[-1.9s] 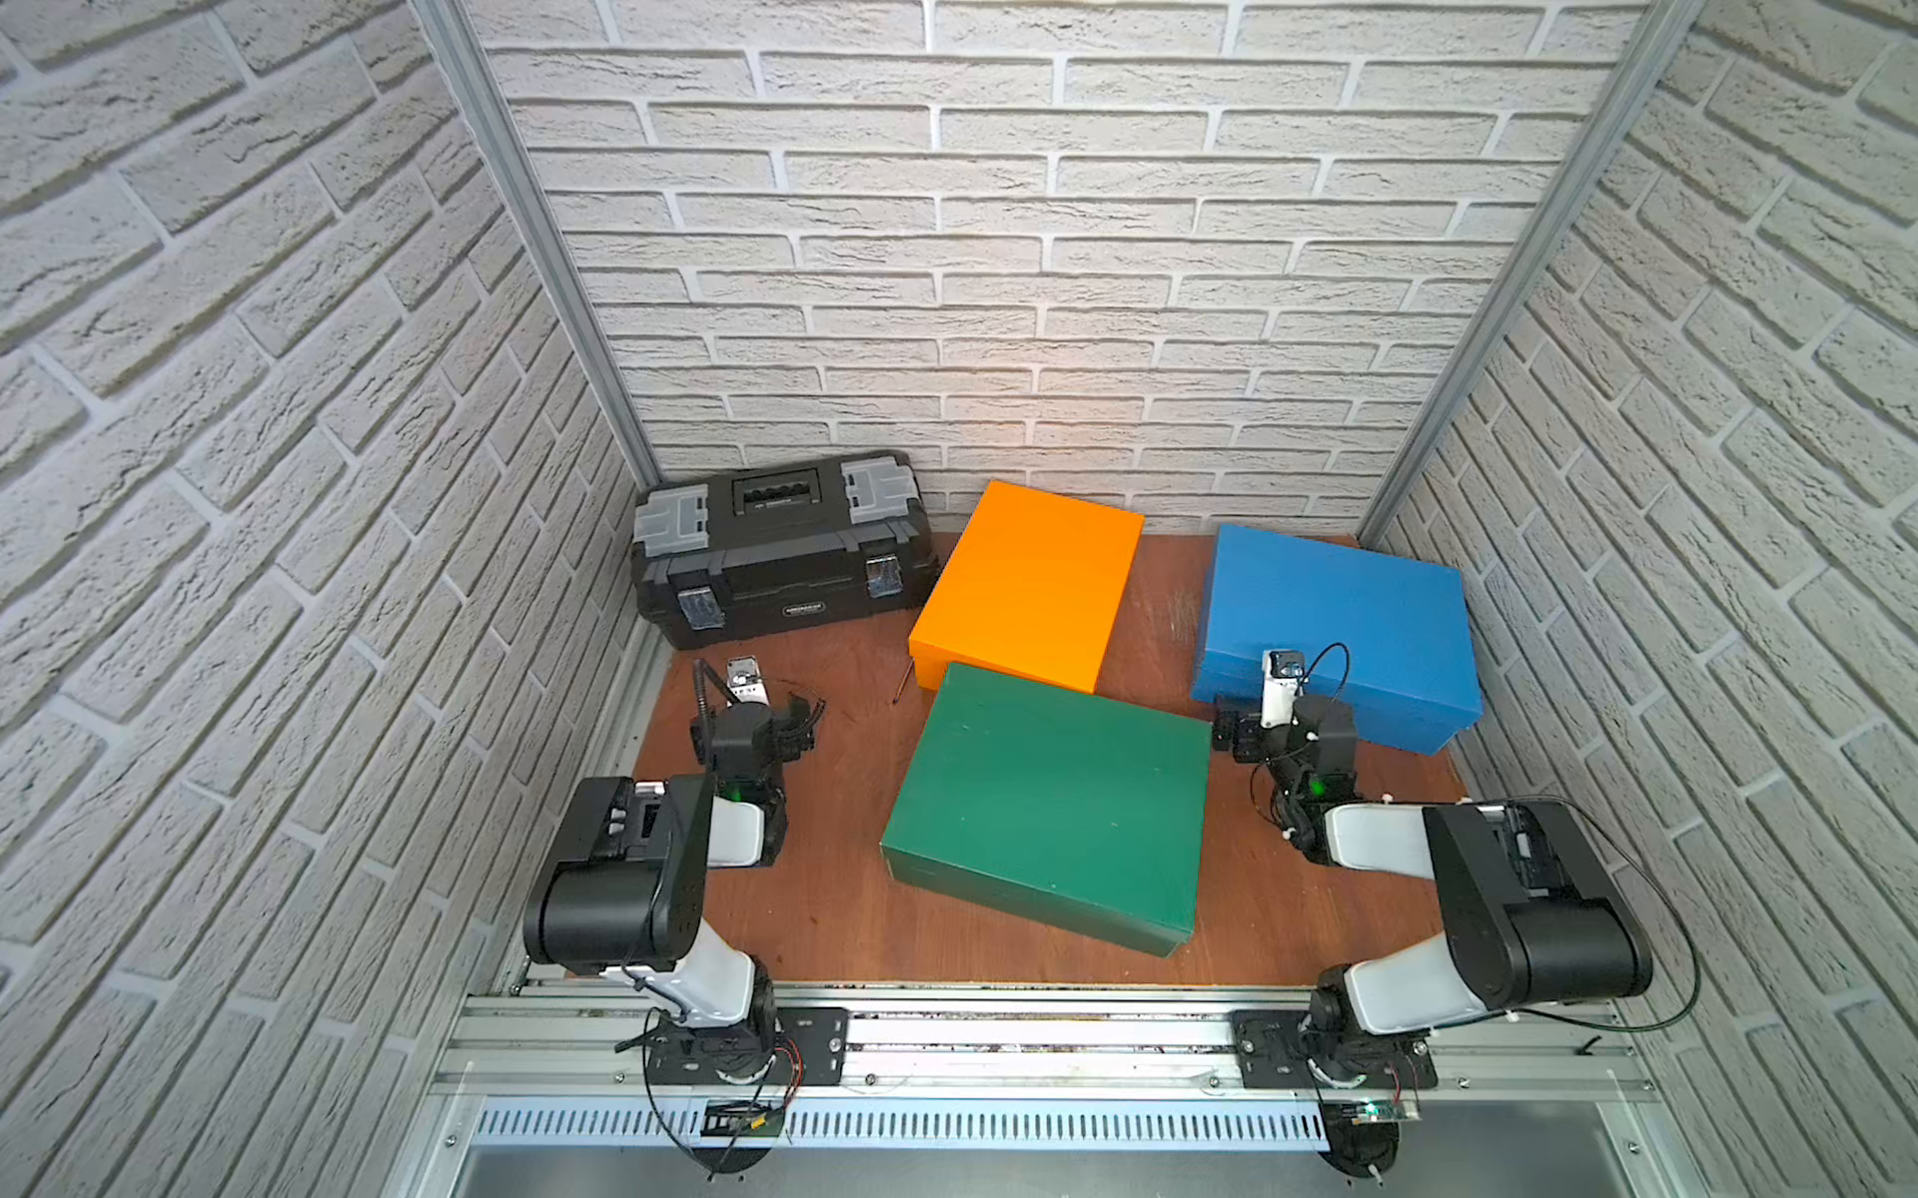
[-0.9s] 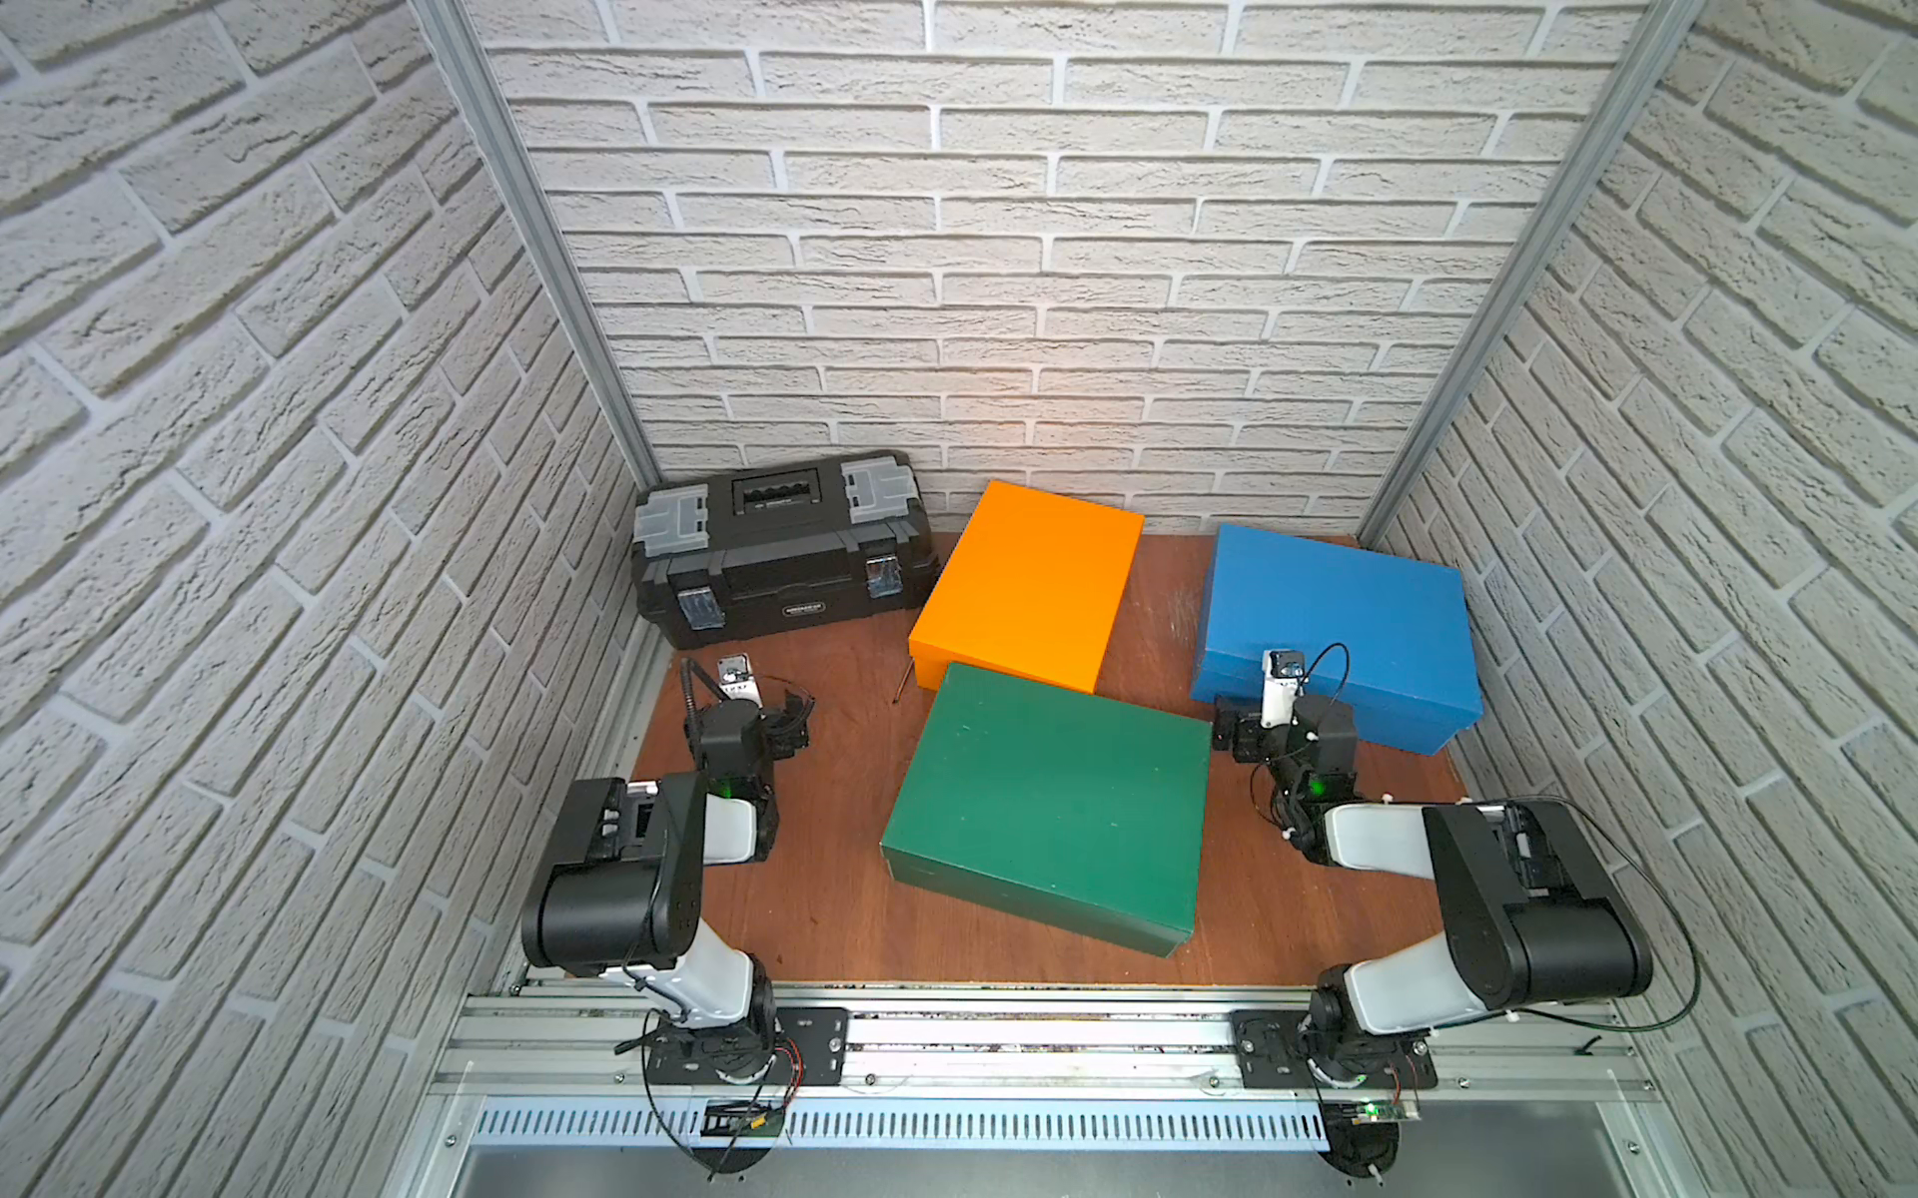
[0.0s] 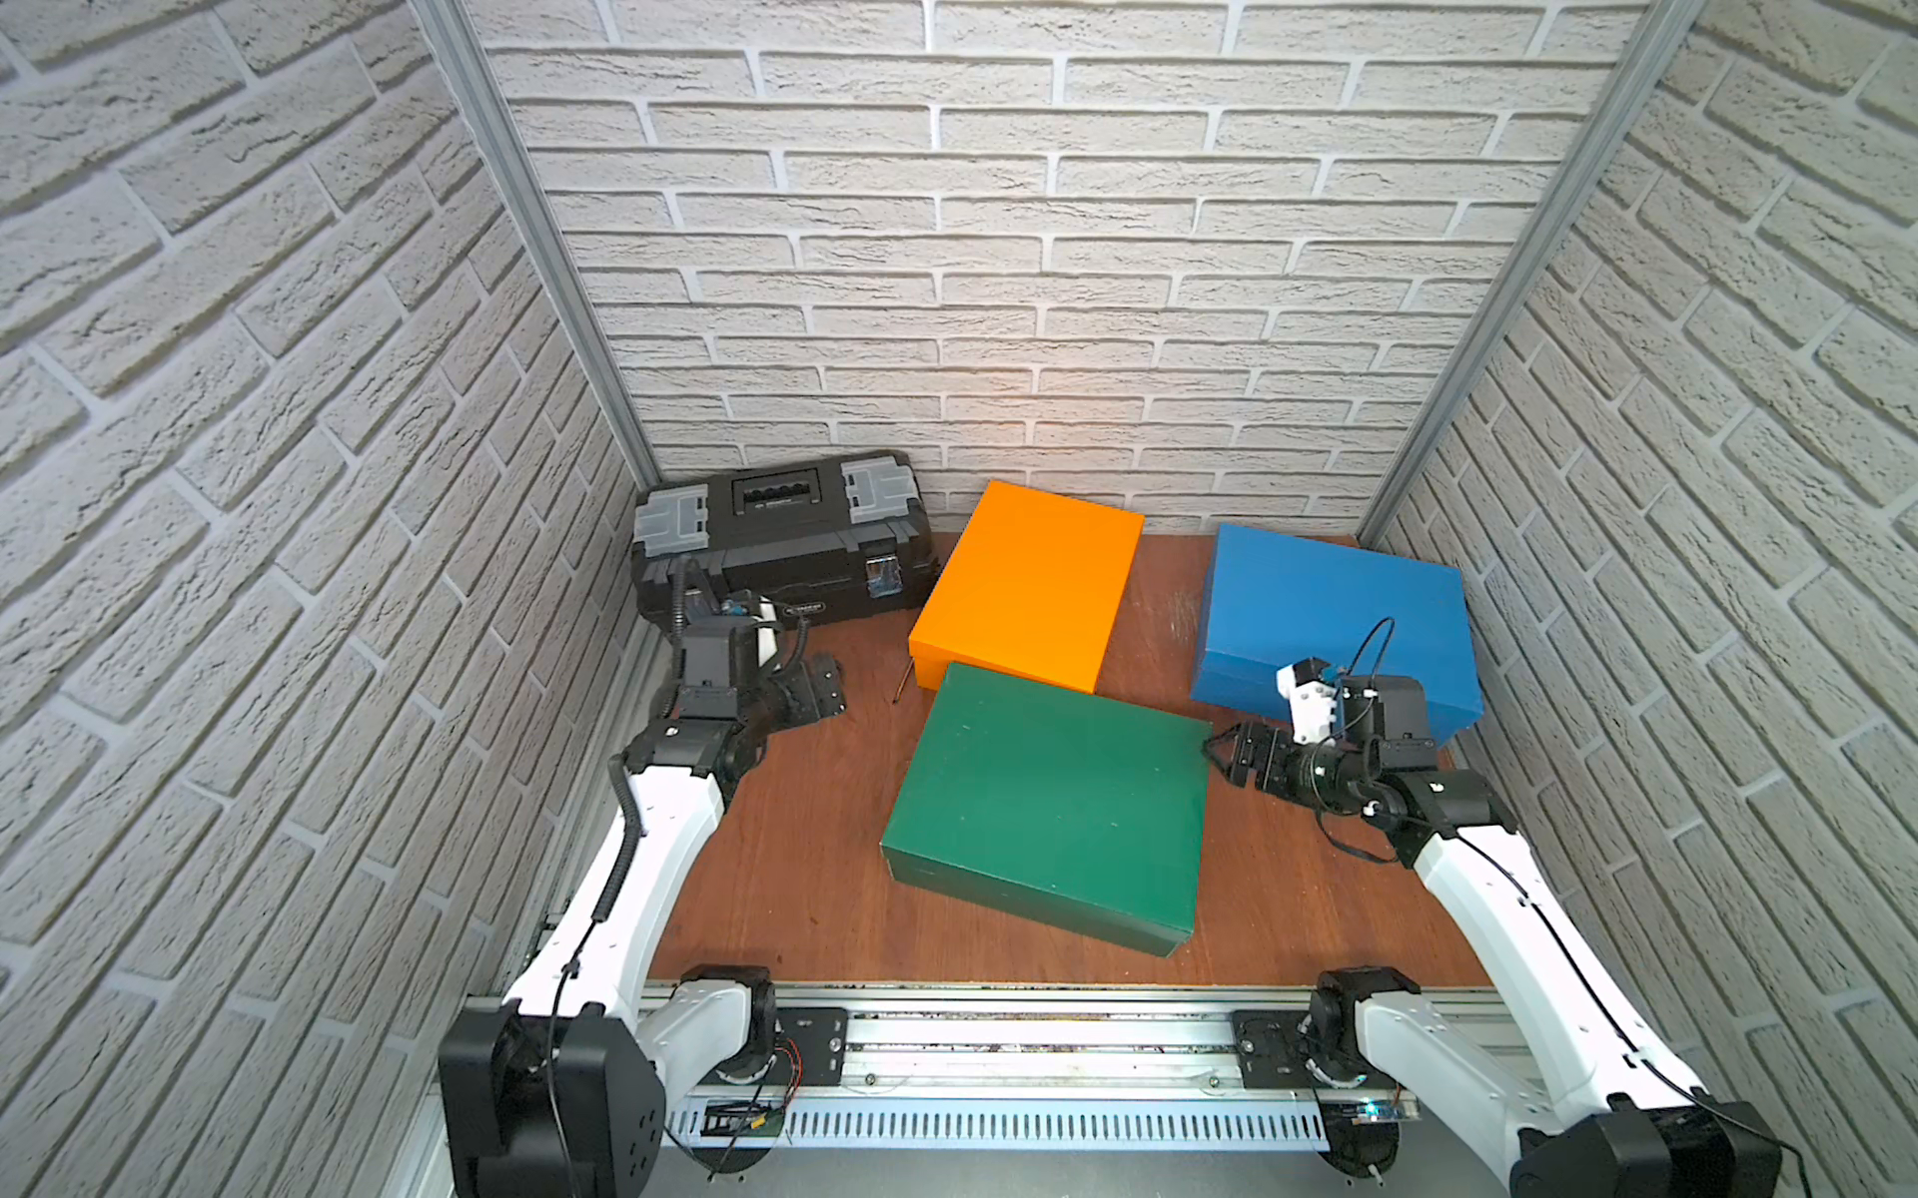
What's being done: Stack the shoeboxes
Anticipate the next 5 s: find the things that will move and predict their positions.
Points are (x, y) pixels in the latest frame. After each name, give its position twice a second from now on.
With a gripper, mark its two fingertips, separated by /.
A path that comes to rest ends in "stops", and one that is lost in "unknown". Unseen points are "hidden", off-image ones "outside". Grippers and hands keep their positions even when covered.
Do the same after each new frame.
robot's left gripper: (769, 689)/(839, 670) (860, 741)/(921, 722) (868, 788)/(927, 764) (865, 807)/(925, 784) (835, 791)/(901, 768) (834, 691)/(901, 673) (862, 610)/(924, 596) (895, 605)/(953, 595) (934, 596)/(990, 589) (948, 547)/(1006, 544) (951, 541)/(1010, 538)
robot's right gripper: (1204, 747)/(1257, 765) (1170, 797)/(1215, 819) (1138, 778)/(1184, 795) (1111, 752)/(1155, 768) (1130, 732)/(1184, 744) (1129, 676)/(1184, 690) (1096, 633)/(1144, 663) (1071, 617)/(1118, 648) (1056, 614)/(1099, 643) (1072, 576)/(1112, 603) (1080, 557)/(1122, 582)

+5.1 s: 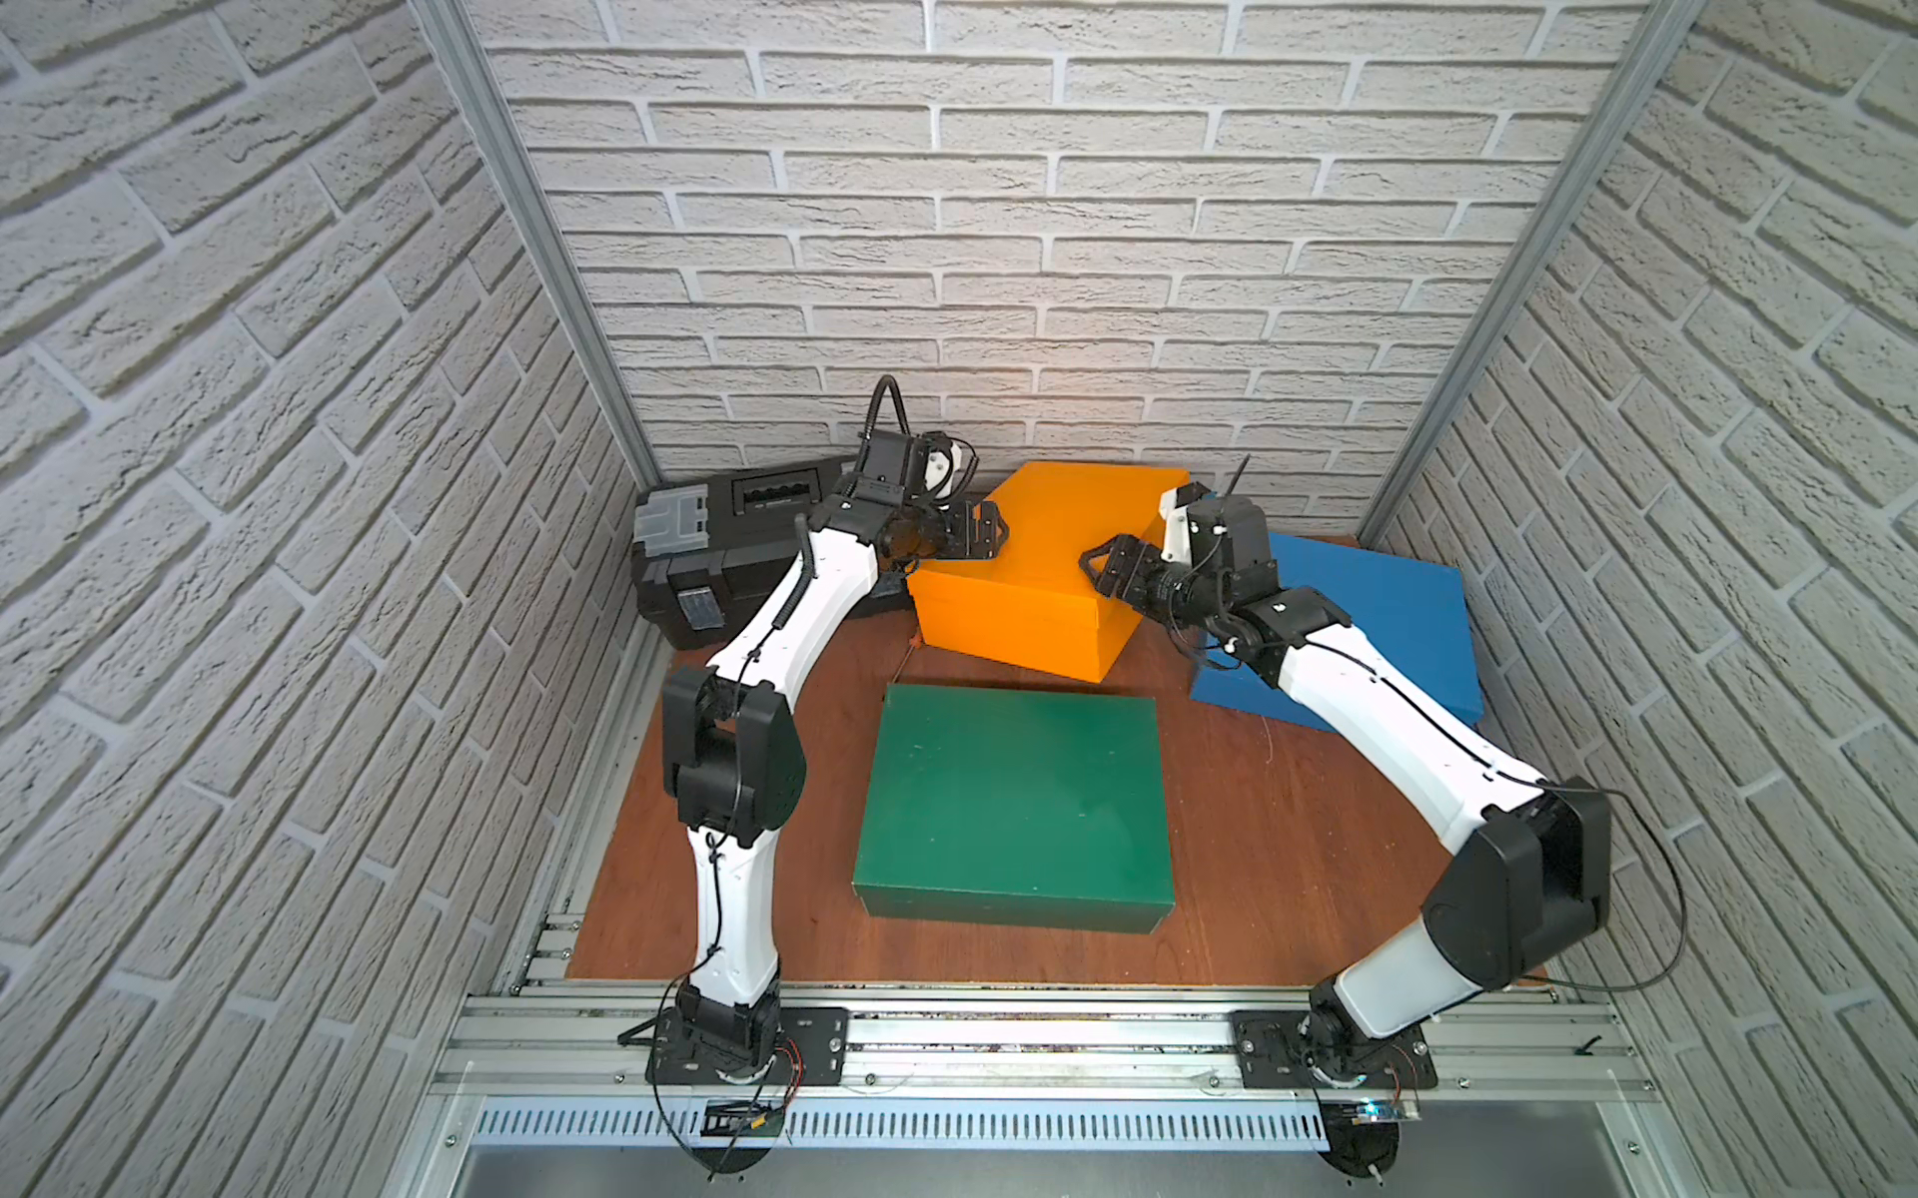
orange shoebox: (1049, 569) (1061, 617) (1064, 649) (1061, 662) (1064, 662) (1064, 662) (1061, 662) (1044, 664) (1022, 668) stops
robot's left gripper: (951, 535)/(1011, 532) (947, 580)/(1012, 580) (937, 612)/(1003, 616) (920, 632)/(986, 642) (901, 637)/(970, 653) (899, 641)/(967, 658) (897, 642)/(965, 659) (889, 641)/(958, 655) (843, 645)/(911, 645) (820, 658)/(890, 655) (821, 663)/(891, 661)
robot's right gripper: (1081, 558)/(1125, 582) (1089, 631)/(1137, 649) (1072, 724)/(1125, 732) (1091, 736)/(1151, 745) (1137, 724)/(1212, 733) (1184, 611)/(1255, 624) (1166, 566)/(1225, 575) (1154, 580)/(1199, 585) (1159, 623)/(1200, 626) (1170, 660)/(1220, 660) (1142, 600)/(1188, 602)

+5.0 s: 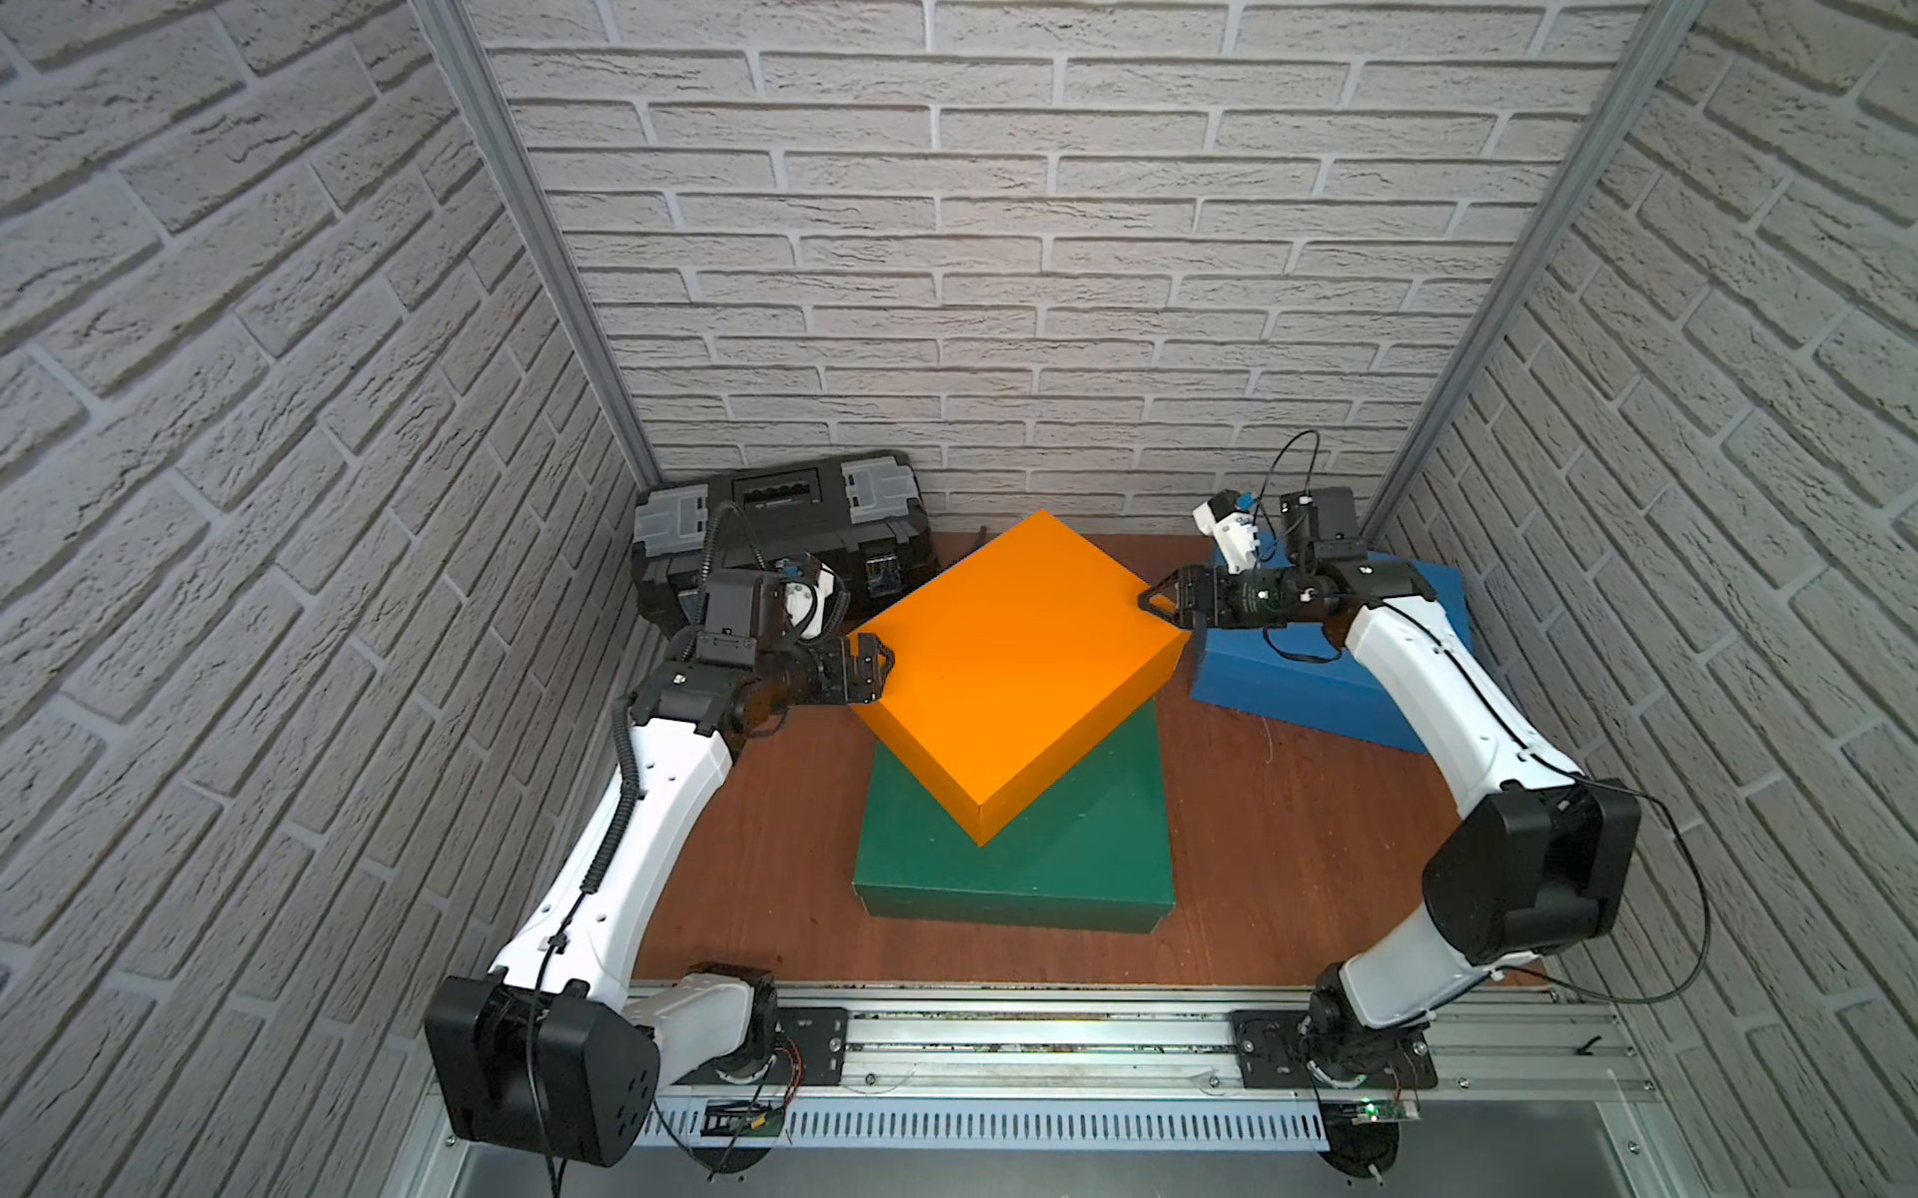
orange shoebox: (1016, 668) (1010, 689) (998, 719) (1001, 719) (1017, 737) (1021, 741) (1018, 748) (1016, 764) stops
robot's left gripper: (821, 663)/(891, 661) (820, 662)/(890, 659) (828, 647)/(896, 641) (830, 651)/(896, 644) (884, 640)/(948, 641) (843, 643)/(909, 640) (868, 673)/(928, 674) (873, 693)/(933, 693) (866, 697)/(927, 695) (865, 703)/(931, 701) (828, 686)/(901, 682)
robot's right gripper: (1141, 600)/(1188, 602) (1122, 651)/(1161, 648) (1132, 728)/(1179, 717) (1101, 700)/(1149, 697) (1134, 766)/(1184, 760) (1134, 721)/(1192, 723) (1128, 734)/(1168, 741) (1133, 749)/(1172, 756) (1124, 736)/(1163, 742) (1127, 735)/(1168, 741) (1143, 727)/(1196, 732)

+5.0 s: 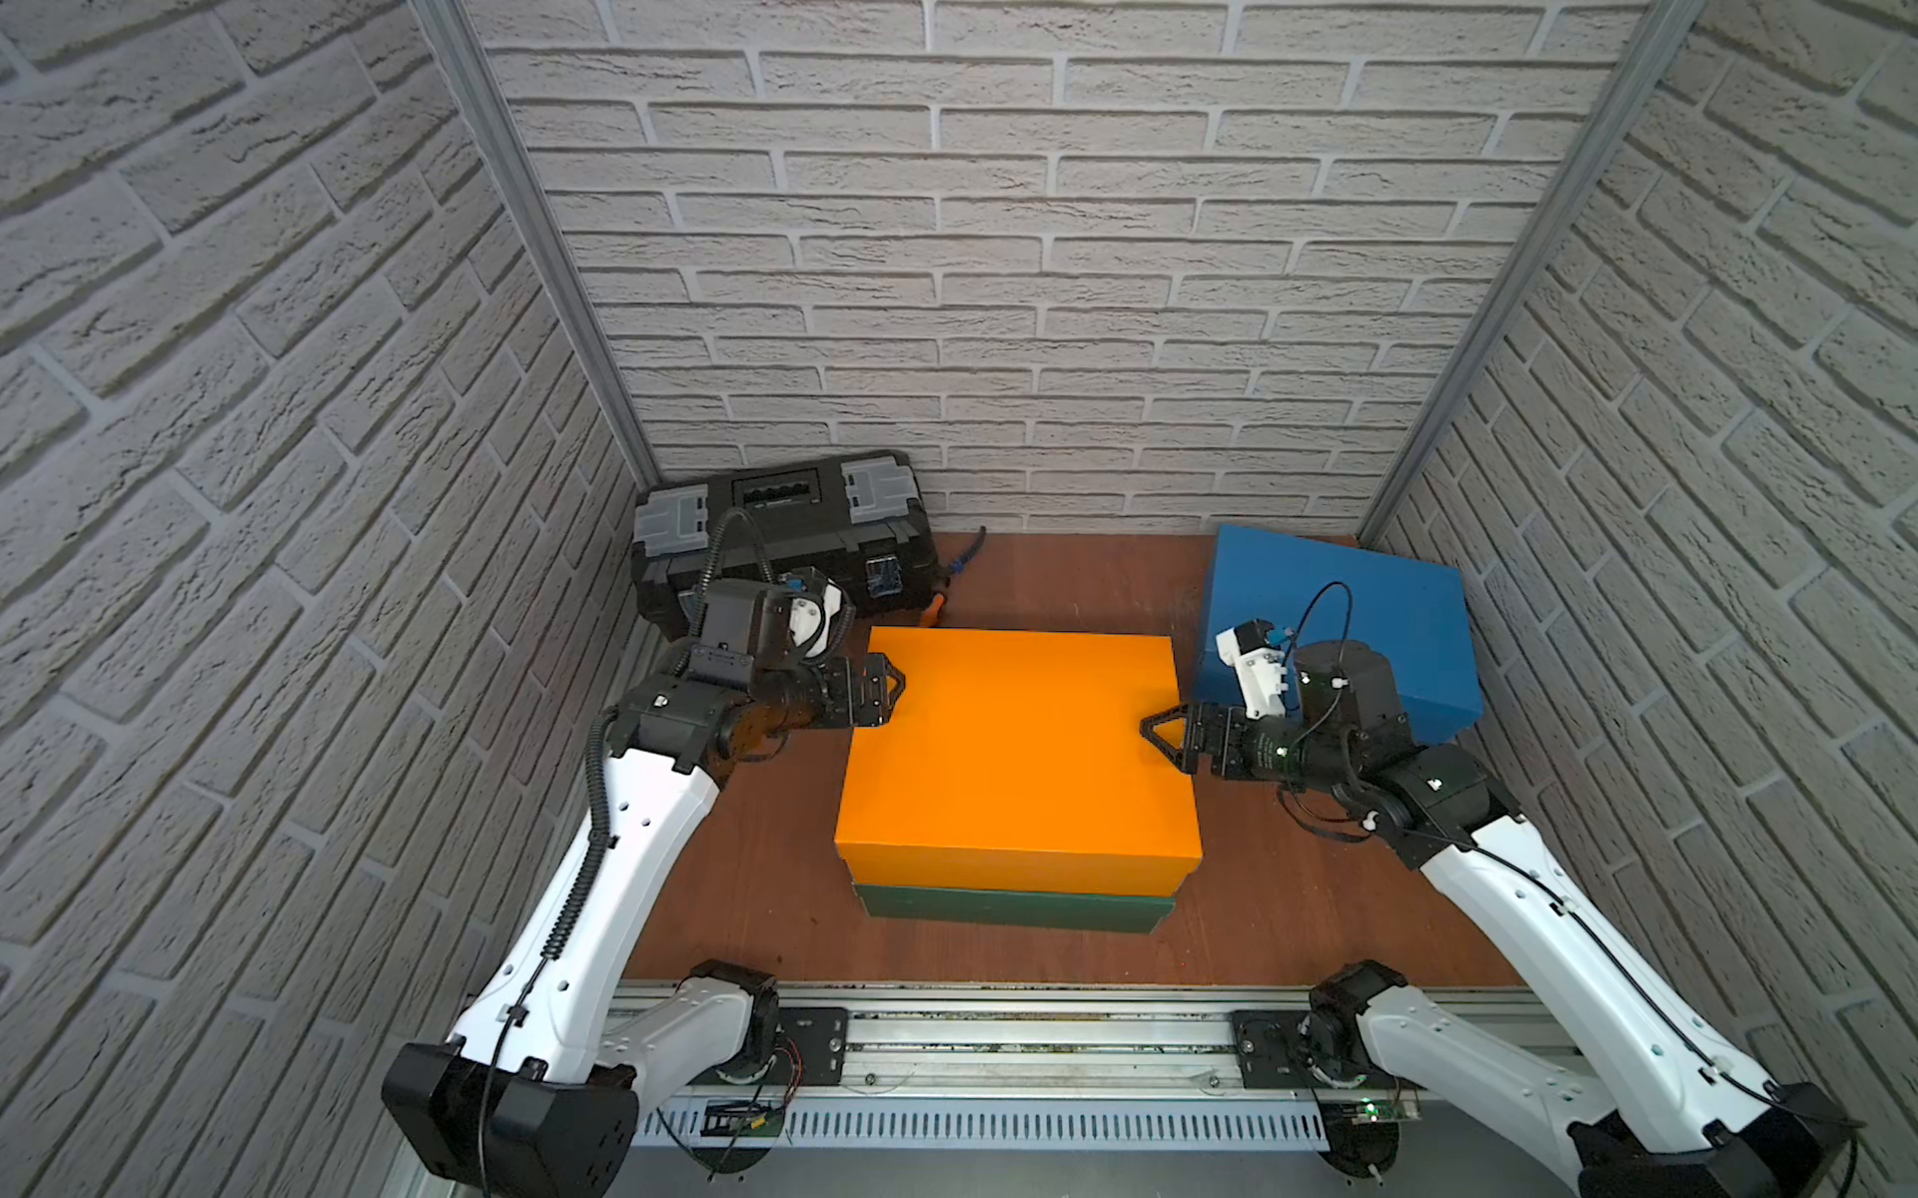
green shoebox: (1016, 806) (1016, 806) (1016, 806) (1011, 800) (1001, 782) (990, 759) stops
orange shoebox: (1019, 764) (1019, 764) (1019, 764) (1014, 759) (1007, 740) (993, 715) stops
robot's left gripper: (828, 686)/(901, 682) (779, 696)/(821, 676) (822, 748)/(827, 744) (869, 764)/(870, 763) (874, 743)/(875, 742) (859, 727)/(866, 721) (821, 724)/(843, 708) (758, 700)/(804, 674) (752, 644)/(815, 627) (807, 593)/(876, 590) (866, 570)/(935, 579)
robot's right gripper: (1143, 727)/(1196, 732) (1199, 691)/(1220, 701) (1190, 749)/(1192, 751) (1155, 773)/(1156, 774) (1126, 741)/(1127, 742) (1115, 708)/(1121, 713) (1120, 688)/(1151, 702) (1178, 671)/(1229, 684) (1353, 641)/(1433, 676) (1403, 648)/(1476, 695) (1420, 663)/(1490, 711)

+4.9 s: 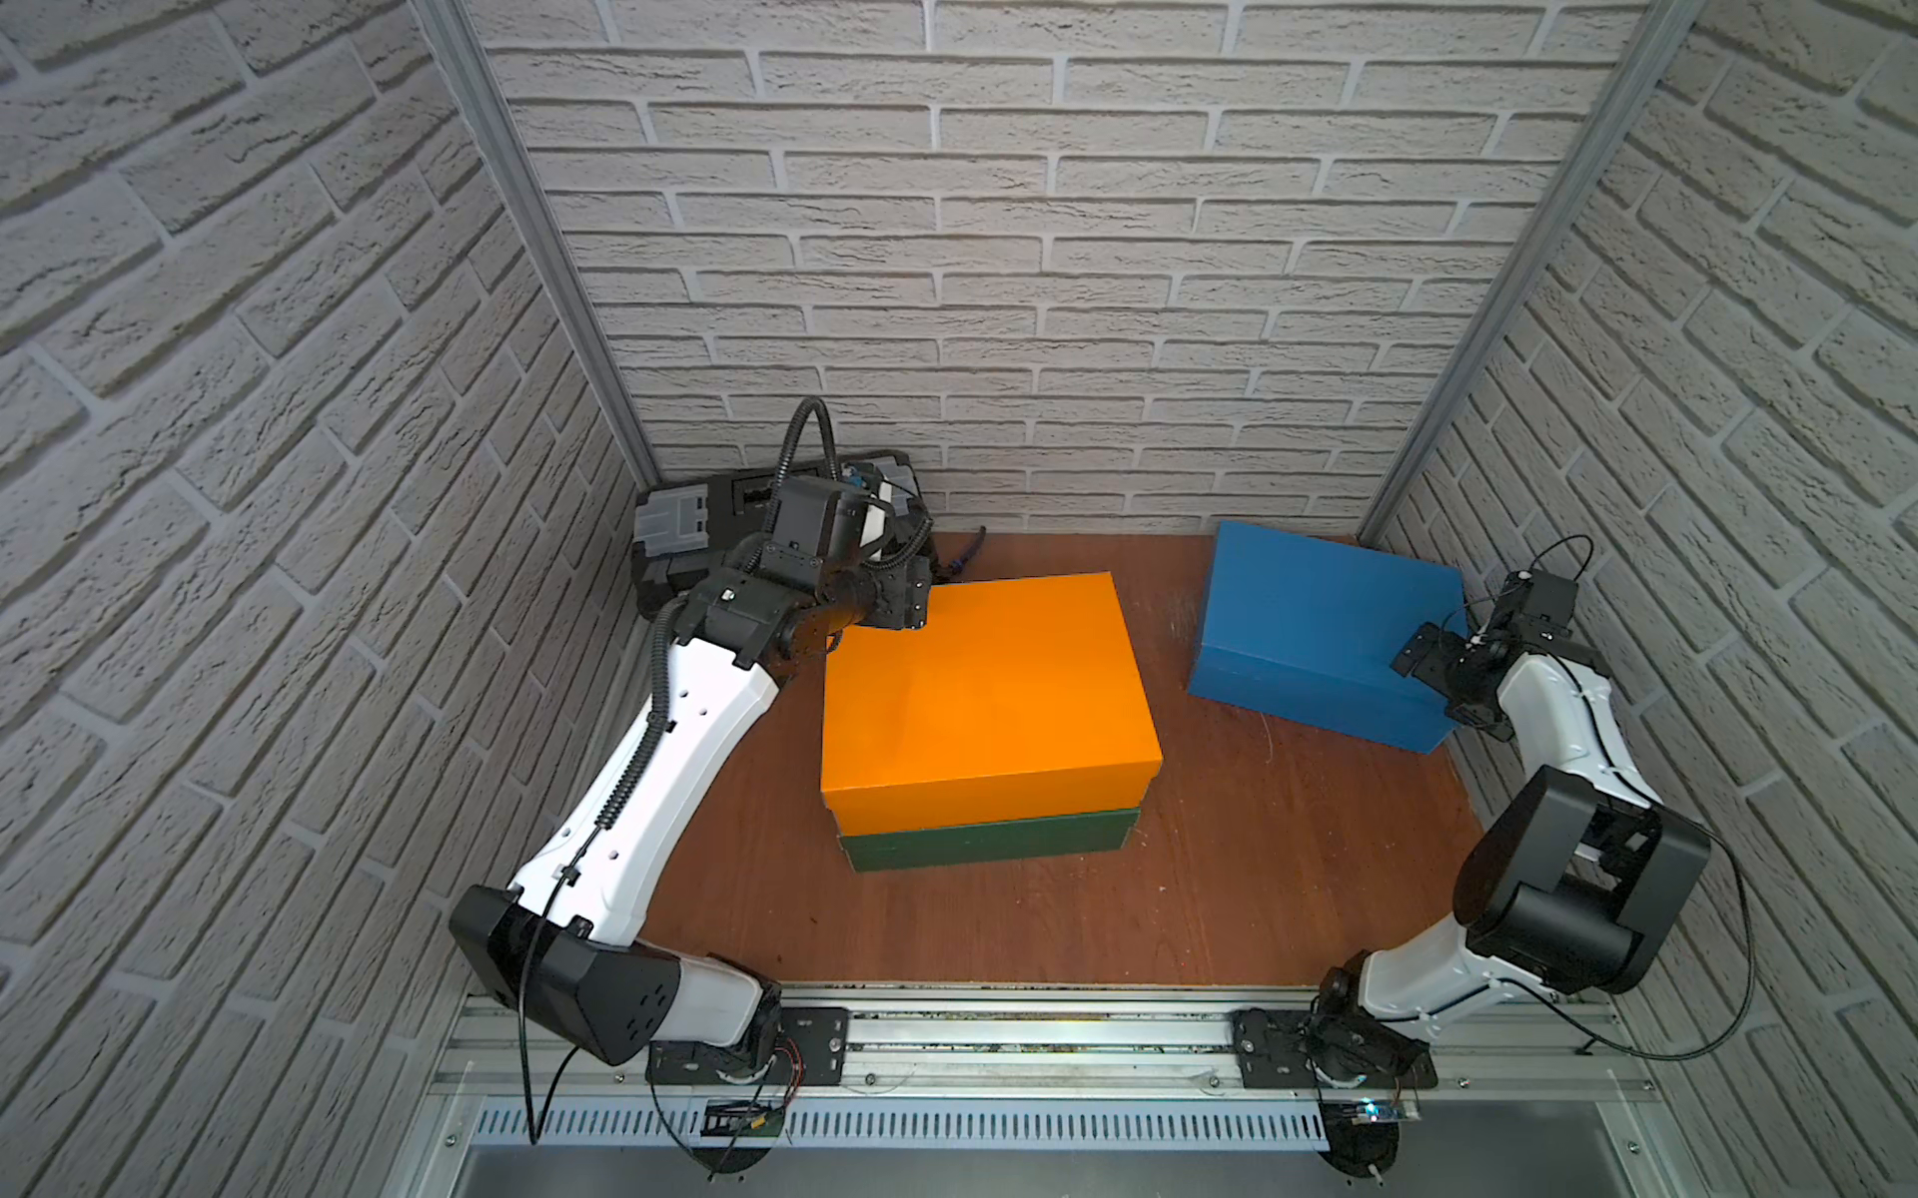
blue shoebox: (1331, 635) (1327, 635) (1315, 636) (1299, 638) (1294, 633) (1281, 619) (1242, 603) (1196, 597) (1177, 594) (1168, 593) (1155, 595)
robot's left gripper: (858, 574)/(927, 581) (876, 567)/(944, 579) (884, 565)/(951, 578) (878, 575)/(946, 590) (874, 561)/(942, 575) (783, 553)/(849, 544) (749, 594)/(806, 570) (744, 621)/(793, 592) (736, 683)/(767, 656) (797, 719)/(819, 704) (833, 723)/(858, 708)
robot's right gripper: (1410, 663)/(1481, 711) (1424, 669)/(1492, 718) (1398, 676)/(1448, 721) (1355, 702)/(1405, 748) (1361, 662)/(1415, 711) (1352, 635)/(1402, 679) (1308, 617)/(1358, 643) (1258, 603)/(1305, 619) (1243, 596)/(1289, 611) (1232, 595)/(1278, 607) (1217, 598)/(1266, 606)

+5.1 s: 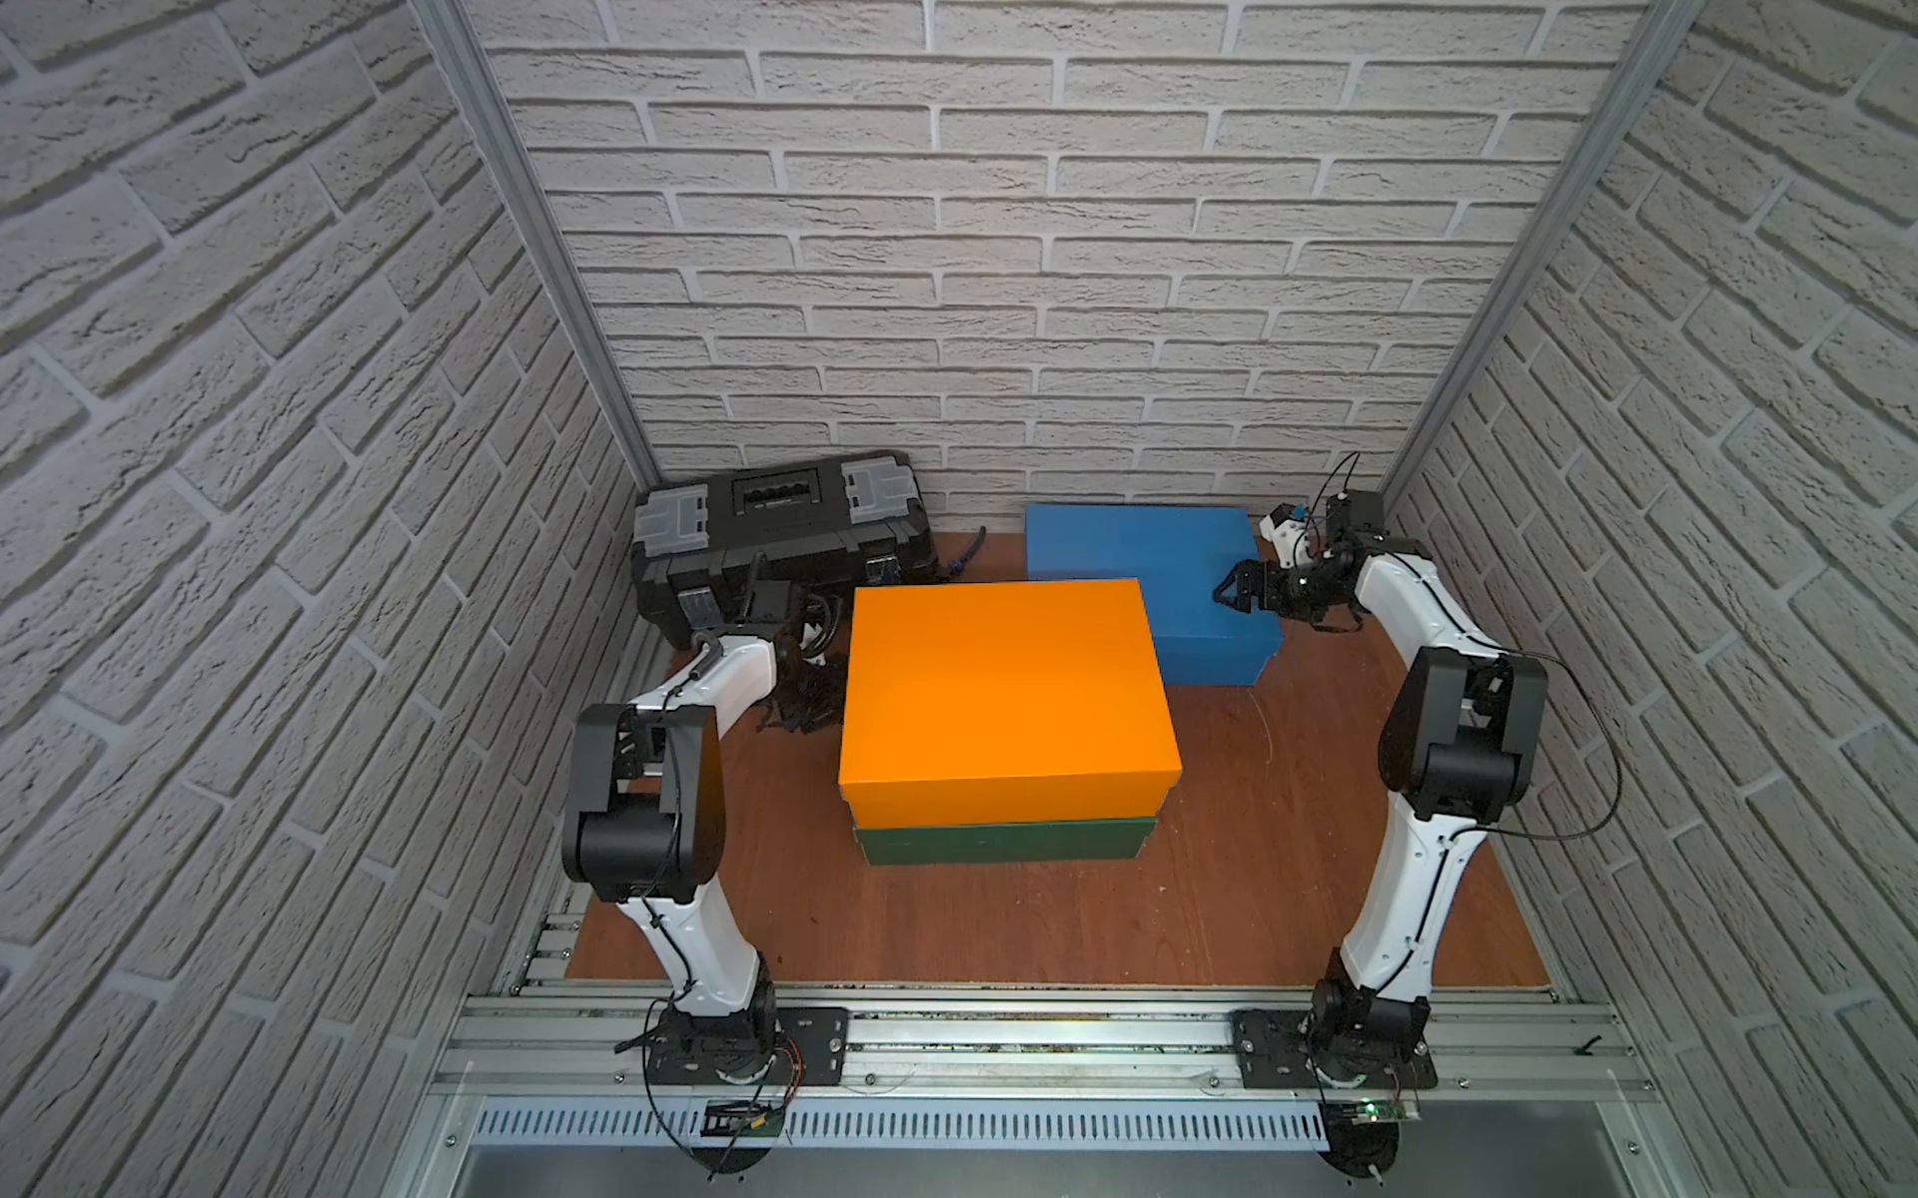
green shoebox: (1004, 752) (1055, 755) (1070, 761) stops
orange shoebox: (1007, 707) (1061, 707) (1079, 713) stops
blue shoebox: (1151, 596) (1148, 599) (1137, 598) (1131, 596) (1106, 591) (1095, 590) (1094, 590) (1094, 590) (1091, 587) (1092, 579) (1086, 552)
robot's left gripper: (843, 717)/(870, 703) (895, 703)/(924, 691) (889, 693)/(925, 676) (860, 608)/(906, 591) (911, 584)/(957, 558) (940, 572)/(977, 541) (942, 582)/(982, 549) (966, 594)/(1009, 562) (973, 605)/(1015, 572) (983, 600)/(1022, 568) (972, 544)/(1007, 511)
robot's right gripper: (1216, 599)/(1265, 607) (1215, 600)/(1263, 606) (1206, 605)/(1249, 618) (1207, 600)/(1245, 623) (1186, 593)/(1222, 619) (1173, 590)/(1209, 617) (1170, 594)/(1204, 619) (1169, 593)/(1203, 618) (1167, 595)/(1198, 622) (1178, 579)/(1203, 606) (1174, 546)/(1197, 572)

